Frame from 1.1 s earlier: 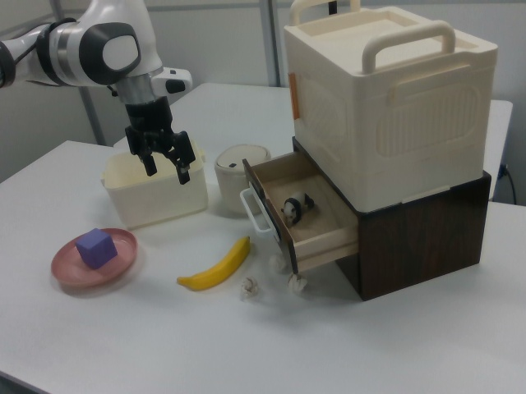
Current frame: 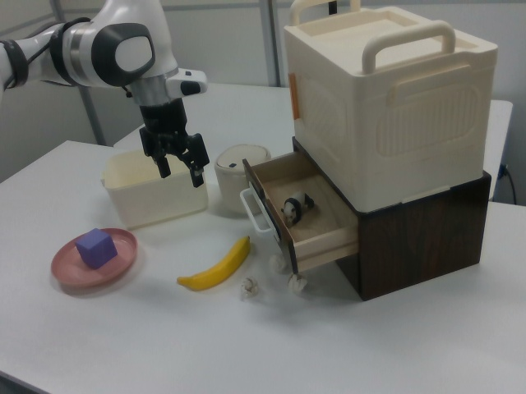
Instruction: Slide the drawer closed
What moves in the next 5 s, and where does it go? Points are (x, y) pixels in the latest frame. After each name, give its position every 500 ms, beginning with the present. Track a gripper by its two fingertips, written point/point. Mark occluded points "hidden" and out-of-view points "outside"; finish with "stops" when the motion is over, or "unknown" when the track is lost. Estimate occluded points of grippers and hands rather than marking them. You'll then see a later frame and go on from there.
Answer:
wooden drawer with white handle: (311, 207) (311, 207) (311, 207) (311, 207) (311, 207) (314, 205) (340, 198) (363, 191) stops
gripper: (200, 185)/(170, 177) (211, 184)/(180, 176) (220, 191)/(189, 182) (220, 200)/(196, 192) (222, 212)/(222, 212) (243, 209)/(243, 209) (279, 207)/(279, 207) (299, 198)/(299, 198) (300, 197)/(300, 197) (300, 197)/(298, 195) (264, 210)/(250, 203)

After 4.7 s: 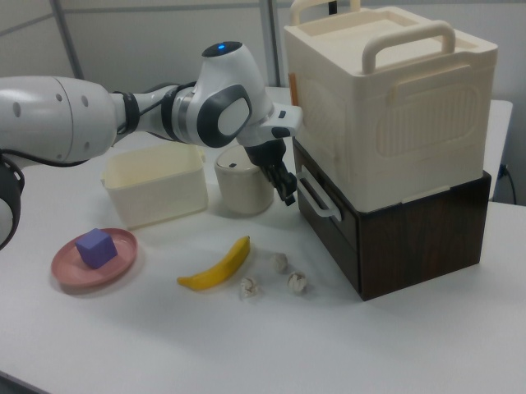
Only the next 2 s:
gripper: (294, 203)/(289, 199) (250, 210)/(231, 204) (227, 197)/(196, 190) (228, 191)/(197, 185) (213, 183)/(182, 176)

